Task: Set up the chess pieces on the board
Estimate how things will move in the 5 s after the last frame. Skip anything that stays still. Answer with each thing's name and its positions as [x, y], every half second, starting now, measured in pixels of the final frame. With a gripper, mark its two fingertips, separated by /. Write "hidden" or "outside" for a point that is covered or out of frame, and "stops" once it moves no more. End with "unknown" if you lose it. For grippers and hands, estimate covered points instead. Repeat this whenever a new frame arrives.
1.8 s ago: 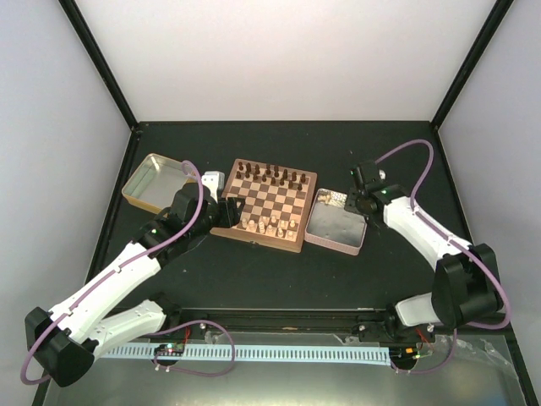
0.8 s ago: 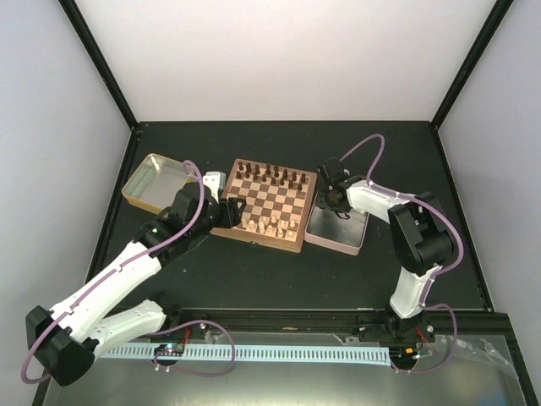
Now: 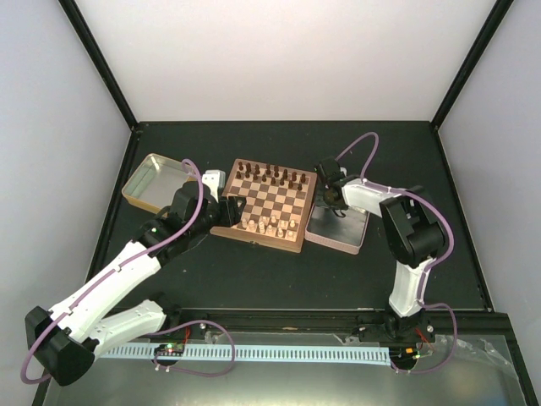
left gripper: [246, 198]/[241, 218] [254, 199]/[250, 212] [279, 200]/[275, 205] [276, 199]/[274, 203] [278, 199]/[275, 204] [279, 199]/[276, 205] [280, 197]/[277, 203] [278, 186]/[275, 193] [276, 182]/[273, 190] stops
right gripper: [322, 198]/[321, 203] [306, 196]/[306, 201] [278, 203]/[278, 208] [274, 201]/[274, 206] [273, 203]/[273, 208] [272, 204]/[273, 209] [272, 201]/[273, 208] [279, 186]/[280, 192] [277, 183]/[277, 189] stops

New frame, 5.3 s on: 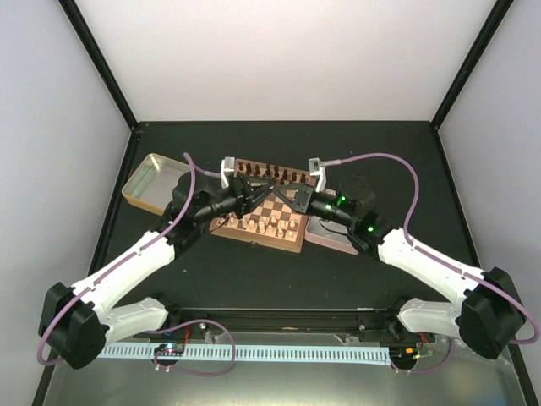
left gripper: [276, 182]/[273, 189] [248, 194]/[245, 208] [232, 203]/[229, 221] [247, 200]/[244, 216] [262, 197]/[260, 211] [281, 198]/[278, 208] [300, 203]/[296, 212] [299, 203]/[295, 211] [299, 203]/[295, 209] [296, 203]/[293, 208] [263, 207]/[260, 212]
right gripper: [274, 186]/[274, 190] [279, 196]/[281, 201] [285, 200]/[289, 208] [303, 196]/[304, 204] [321, 191]/[320, 201] [335, 191]/[333, 202] [338, 199]/[336, 212] stops

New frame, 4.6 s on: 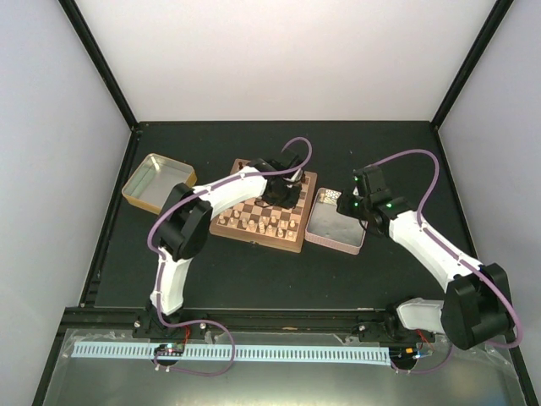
white pawn: [322, 197] [322, 197] [322, 197] [322, 197] [322, 197] [322, 197] hidden hidden hidden hidden [311, 215]
left gripper: [295, 203]/[292, 208] [251, 209]/[248, 213] [248, 210]/[245, 214] [250, 210]/[246, 216] [252, 207]/[249, 213] [250, 190]/[247, 201] [247, 192]/[244, 203] [248, 193]/[245, 205] [252, 192]/[249, 203] [260, 193]/[257, 203] [292, 210]/[286, 220]
right gripper: [339, 199]/[336, 211] [337, 201]/[336, 213] [335, 203]/[336, 214] [333, 203]/[335, 214] [331, 204]/[333, 215] [327, 202]/[326, 213] [320, 196]/[319, 204] [322, 196]/[321, 203] [321, 198]/[320, 204] [319, 201]/[319, 206] [312, 208]/[314, 213]

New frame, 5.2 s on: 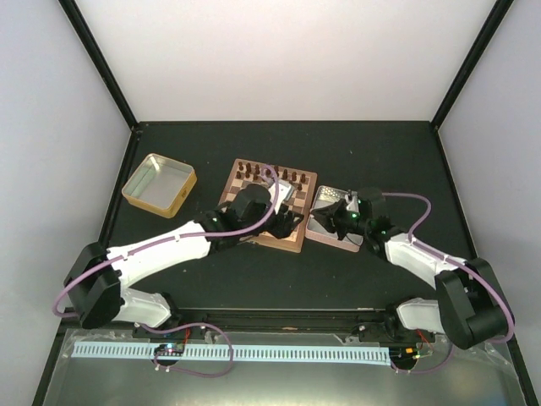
white pawn: [311, 215] [333, 217] [337, 216] [332, 215] [332, 213] [331, 216] hidden hidden hidden hidden hidden
left gripper: [303, 216]/[296, 226] [309, 218]/[301, 229] [310, 215]/[301, 227] [315, 212]/[305, 224] [317, 214]/[307, 227] [311, 219]/[301, 233] [302, 221]/[293, 236] [297, 225]/[288, 240] [294, 226]/[285, 241] stops
right gripper: [310, 211]/[313, 216] [332, 212]/[333, 220] [336, 211]/[338, 220] [340, 197]/[346, 210] [332, 198]/[334, 207] [325, 208]/[326, 217] [323, 214]/[325, 222] [326, 214]/[329, 222] [327, 216]/[330, 224] [324, 215]/[327, 222] [322, 214]/[325, 220]

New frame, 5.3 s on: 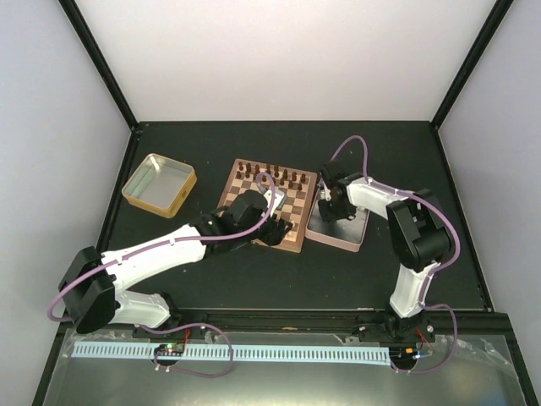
white pawn: hidden hidden [292, 208] [286, 216] [276, 214] [267, 213] [262, 214] [257, 216] stops
left gripper: [292, 223]/[283, 238] [286, 212]/[281, 222] [287, 205]/[284, 210] [289, 209]/[286, 214] [277, 208]/[275, 213] [268, 209]/[266, 213] [264, 210]/[262, 215] [260, 212]/[257, 217] [254, 207]/[250, 216] [246, 197]/[241, 214] [238, 188]/[231, 211]
right gripper: [323, 216]/[325, 222] [326, 217]/[329, 222] [294, 209]/[293, 214] [291, 217]/[290, 222] [295, 220]/[296, 225] [298, 222]/[300, 227] [302, 219]/[304, 225] [305, 217]/[307, 223] [316, 211]/[318, 222] [334, 204]/[334, 223] [352, 196]/[351, 223]

